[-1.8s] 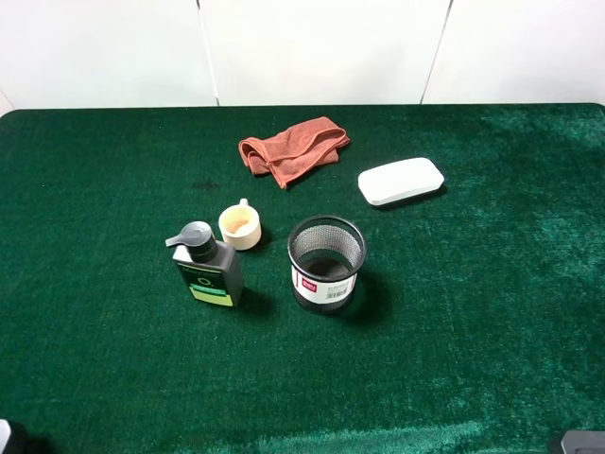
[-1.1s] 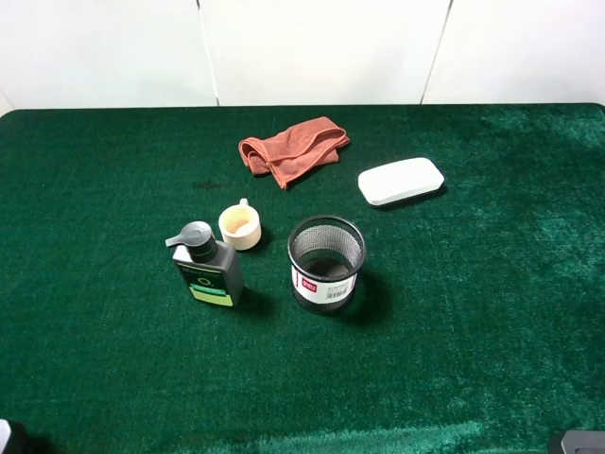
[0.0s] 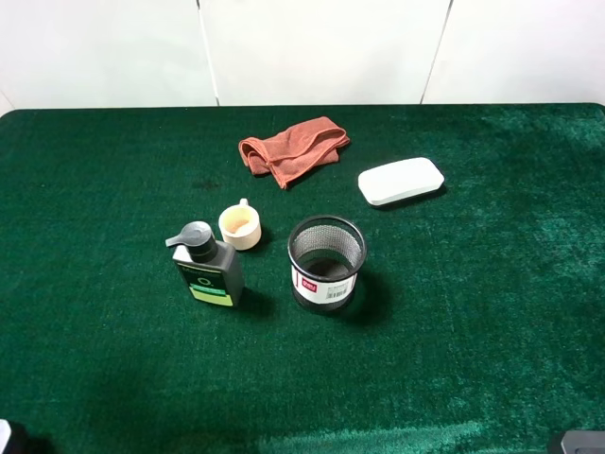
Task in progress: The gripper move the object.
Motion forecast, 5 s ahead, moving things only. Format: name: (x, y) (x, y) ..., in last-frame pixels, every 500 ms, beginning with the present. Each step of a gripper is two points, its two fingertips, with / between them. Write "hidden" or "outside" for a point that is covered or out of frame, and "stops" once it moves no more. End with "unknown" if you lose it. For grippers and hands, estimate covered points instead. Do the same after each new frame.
black robot gripper: outside outside outside outside (333, 225)/(304, 193) (330, 256)/(301, 222) (330, 273)/(300, 240) (325, 271)/(302, 246) (320, 266)/(305, 250) (316, 261)/(308, 252) (315, 256)/(310, 251)

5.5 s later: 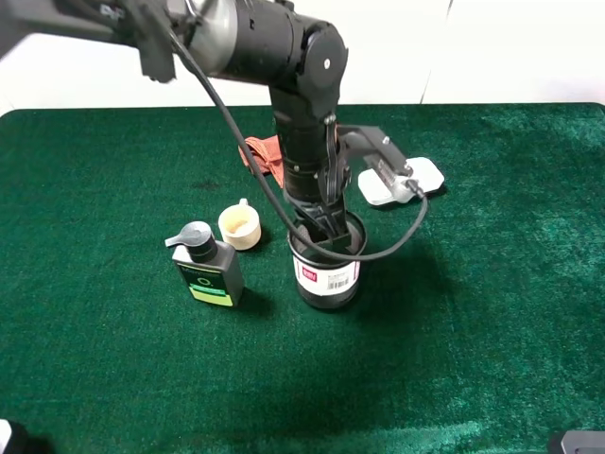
black mesh pen holder with white label: (327, 257) (327, 206) (293, 146) (238, 118) (173, 125) (139, 161) (137, 189) (140, 197) stops
black robot gripper: (317, 253)/(312, 248) (317, 202)/(312, 197) (281, 137)/(276, 133) (224, 110)/(219, 105) (159, 116)/(154, 113) (125, 153)/(121, 149) (124, 182)/(119, 178) (127, 191)/(122, 187) (128, 191)/(123, 187) (129, 188)/(119, 181) (140, 191)/(105, 167)

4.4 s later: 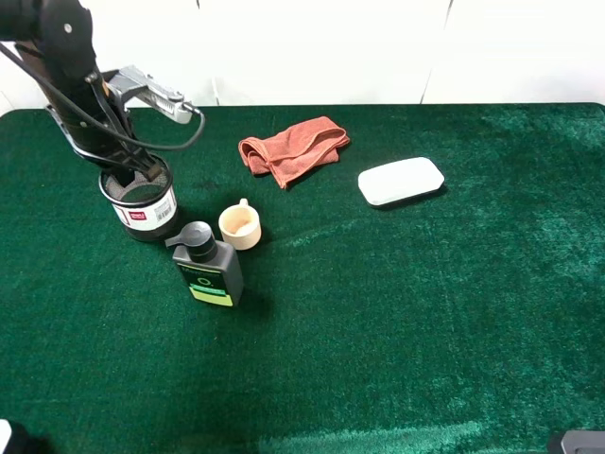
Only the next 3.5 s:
black robot gripper: (128, 187)/(121, 183) (139, 191)/(107, 169) (136, 180)/(89, 149) (121, 158)/(70, 125) outside outside outside outside

